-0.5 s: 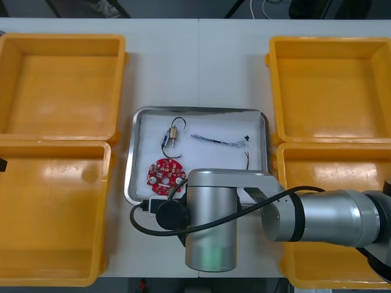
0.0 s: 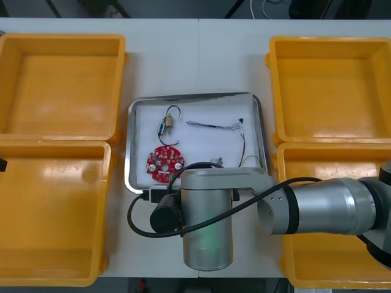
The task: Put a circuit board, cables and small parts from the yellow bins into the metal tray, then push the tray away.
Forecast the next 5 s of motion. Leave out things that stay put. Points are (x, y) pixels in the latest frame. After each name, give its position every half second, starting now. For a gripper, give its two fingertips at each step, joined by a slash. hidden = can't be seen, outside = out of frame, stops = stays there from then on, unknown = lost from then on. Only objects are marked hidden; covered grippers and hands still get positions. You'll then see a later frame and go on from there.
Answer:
metal tray: (197, 142) (196, 121) (196, 101) (195, 80) (196, 68) (197, 58) stops
red circuit board: (165, 164) (165, 142) (164, 119) (164, 97) (165, 86) (167, 76) (171, 74) stops
brass part with wire: (170, 120) (171, 101) (172, 82) (173, 63) (173, 52) (173, 42) (175, 39) stops
blue part with wire: (162, 131) (164, 111) (165, 91) (166, 71) (166, 60) (166, 51) (169, 48) stops
blue and white cable: (216, 126) (216, 108) (216, 90) (216, 72) (215, 59) (214, 49) (216, 45) stops
red, black and yellow cable: (236, 159) (235, 139) (233, 119) (232, 99) (231, 84) (232, 74) stops
robot's right gripper: (198, 191)/(198, 186) (201, 167)/(201, 162) (196, 145)/(196, 140) (194, 117)/(194, 113) (196, 102)/(196, 98) (196, 92)/(196, 88) (200, 93)/(200, 88) (196, 99)/(200, 80) (206, 129)/(215, 109) (239, 134)/(256, 118) (296, 148)/(318, 141)

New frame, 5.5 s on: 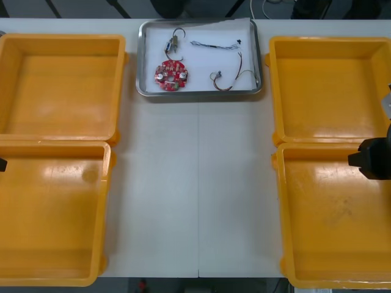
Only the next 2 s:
robot's right gripper: (348, 161)/(372, 160) (362, 180)/(386, 181) (360, 189)/(384, 190) stops

